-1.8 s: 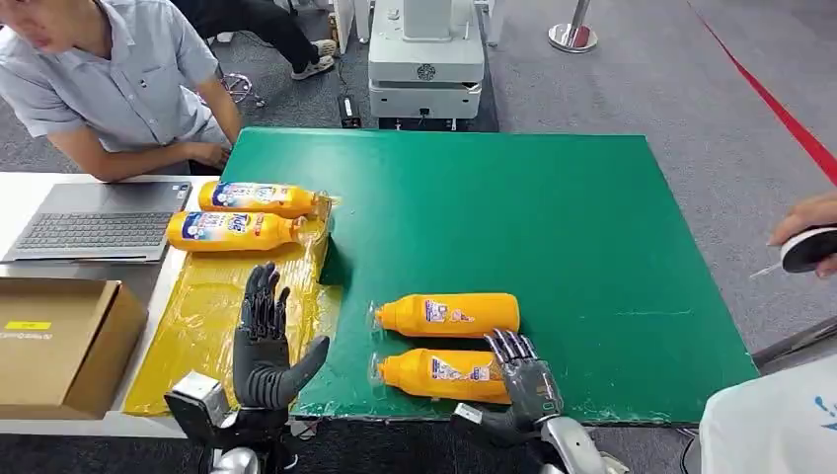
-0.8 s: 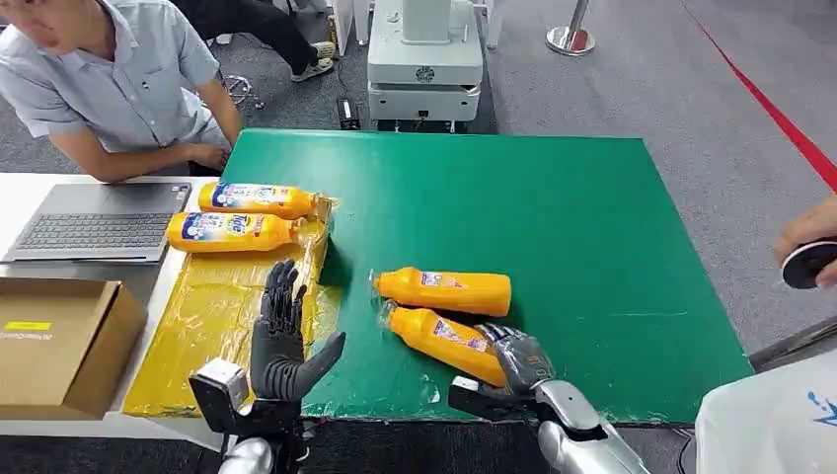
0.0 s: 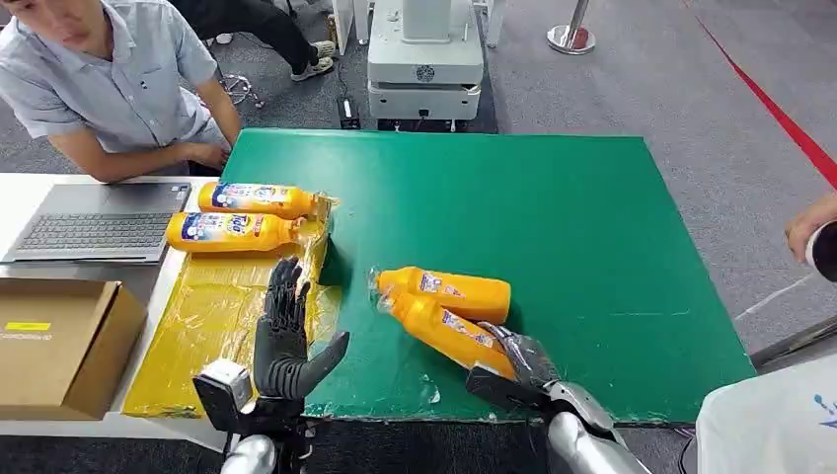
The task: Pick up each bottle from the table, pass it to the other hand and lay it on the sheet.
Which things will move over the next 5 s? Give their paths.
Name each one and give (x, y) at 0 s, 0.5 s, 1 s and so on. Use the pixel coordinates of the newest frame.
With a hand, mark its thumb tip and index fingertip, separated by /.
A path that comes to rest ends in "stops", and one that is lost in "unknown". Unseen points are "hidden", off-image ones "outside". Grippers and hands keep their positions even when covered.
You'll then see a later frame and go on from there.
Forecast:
orange detergent bottle: (450, 333) (434, 360) (435, 344) (435, 333) (425, 336) (402, 357) (400, 354) (382, 343) (340, 321) (299, 299) (270, 300)
left robot hand: (345, 333)/(307, 283) (349, 338)/(311, 291) (362, 355)/(330, 327) (372, 365)/(351, 336) (382, 372)/(366, 333) (391, 371)/(371, 313) (393, 359)/(375, 305) (382, 347)/(368, 294) (353, 335)/(341, 278) (325, 323)/(315, 262) (315, 330)/(315, 275)
right robot hand: (477, 377)/(479, 323) (464, 409)/(462, 350) (459, 403)/(464, 336) (454, 398)/(464, 328) (445, 402)/(454, 331) (432, 416)/(434, 348) (429, 413)/(432, 345) (427, 408)/(434, 339) (428, 400)/(443, 330) (430, 392)/(452, 321) (420, 384)/(439, 316)
bystander's right hand: (829, 272)/(796, 258) (835, 240)/(828, 225) outside outside outside outside outside outside outside (834, 267)/(819, 244) (835, 259)/(824, 241)

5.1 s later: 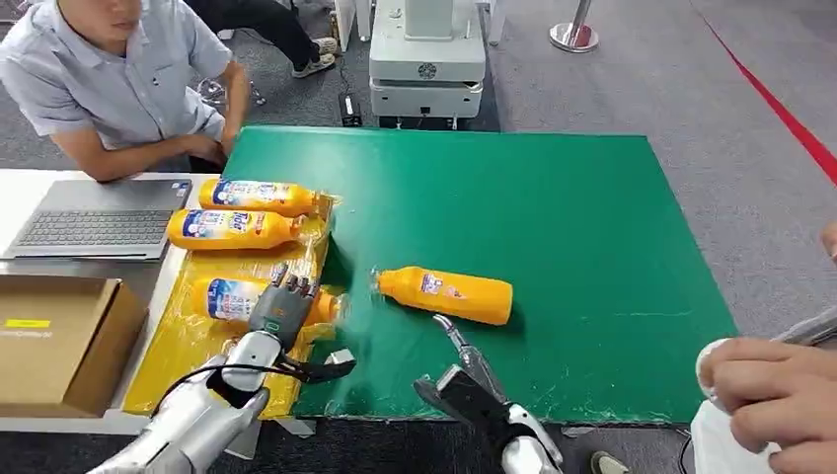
orange detergent bottle: (443, 295) (443, 295) (443, 295) (447, 328) (447, 348) (444, 346) (444, 345) (445, 343) (451, 334) (443, 325) (413, 321)
left robot hand: (314, 333)/(316, 279) (317, 335)/(319, 278) (319, 330)/(323, 272) (326, 332)/(329, 263) (346, 343)/(342, 263) (363, 349)/(355, 265) (375, 349)/(367, 265) (386, 350)/(377, 265) (394, 354)/(382, 266) (390, 353)/(371, 281) (379, 343)/(358, 316)
right robot hand: (417, 382)/(435, 316) (412, 393)/(432, 314) (415, 393)/(435, 312) (428, 396)/(450, 315) (465, 391)/(472, 317) (484, 383)/(481, 316) (481, 379)/(483, 317) (480, 375)/(485, 318) (487, 369)/(490, 315) (478, 371)/(483, 316) (443, 378)/(451, 316)
seated person's left hand (as seen): (220, 145)/(225, 161) (233, 112)/(240, 132) (354, 227)/(378, 236) (418, 322)/(450, 327) (330, 172)/(355, 179) (257, 82)/(274, 90) (235, 124)/(246, 134) (219, 158)/(224, 168) stops
seated person's right hand (as seen): outside (187, 152)/(200, 168) (199, 157)/(209, 170) (208, 164)/(215, 174) (208, 164)/(213, 175) outside outside outside outside outside outside
bystander's right hand: (835, 257)/(825, 241) (835, 248)/(827, 233) outside outside (799, 249)/(760, 221) (785, 256)/(748, 230) (762, 267)/(728, 245) (750, 271)/(717, 254) (784, 244)/(744, 243) (824, 220)/(773, 234) outside
bystander's left hand: (727, 351)/(702, 378) (704, 362)/(677, 386) outside outside outside outside outside outside outside outside outside

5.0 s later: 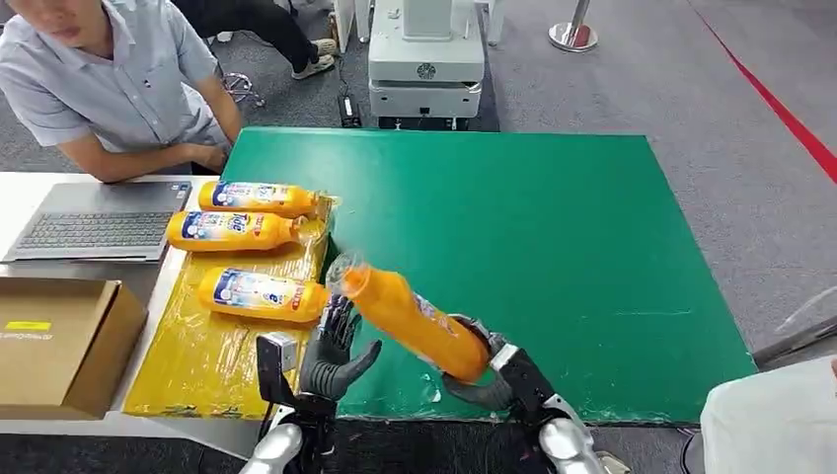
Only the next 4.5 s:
orange detergent bottle: (269, 293) (269, 293) (269, 293) (258, 276) (246, 258) (239, 247) stops
orange detergent bottle: (413, 321) (404, 326) (405, 319) (402, 321) (399, 324) (378, 321) (329, 311) (280, 302) (270, 298) (269, 297)
left robot hand: (379, 343)/(358, 316) (392, 352)/(368, 314) (400, 360)/(374, 310) (405, 355)/(378, 310) (409, 350)/(382, 309) (394, 343)/(371, 304) (349, 334)/(339, 292) (305, 325)/(306, 280) (296, 323)/(298, 274) (296, 322)/(297, 271)
right robot hand: (443, 378)/(451, 316) (433, 382)/(439, 322) (430, 378)/(439, 318) (422, 383)/(433, 320) (413, 388)/(427, 322) (414, 387)/(425, 323) (428, 377)/(429, 323) (442, 367)/(432, 322) (445, 361)/(434, 318) (445, 357)/(434, 316)
seated person's left hand (as seen): (222, 153)/(226, 165) (222, 153)/(226, 165) (224, 213)/(220, 238) (213, 217)/(213, 240) (203, 220)/(207, 242) (199, 211)/(205, 231) (205, 183)/(210, 200) (212, 155)/(216, 169) (215, 149)/(219, 162) (216, 149)/(220, 162)
bystander's right hand: outside (833, 242)/(813, 217) (835, 259)/(827, 241) (828, 264)/(815, 247) (820, 269)/(804, 254) (817, 267)/(795, 258) (824, 255)/(788, 259) (830, 242)/(781, 259) (833, 245)/(784, 259) (833, 249)/(787, 259)
bystander's left hand: outside outside outside outside outside outside outside (696, 395)/(668, 422) (728, 405)/(701, 431) (752, 412)/(726, 437)

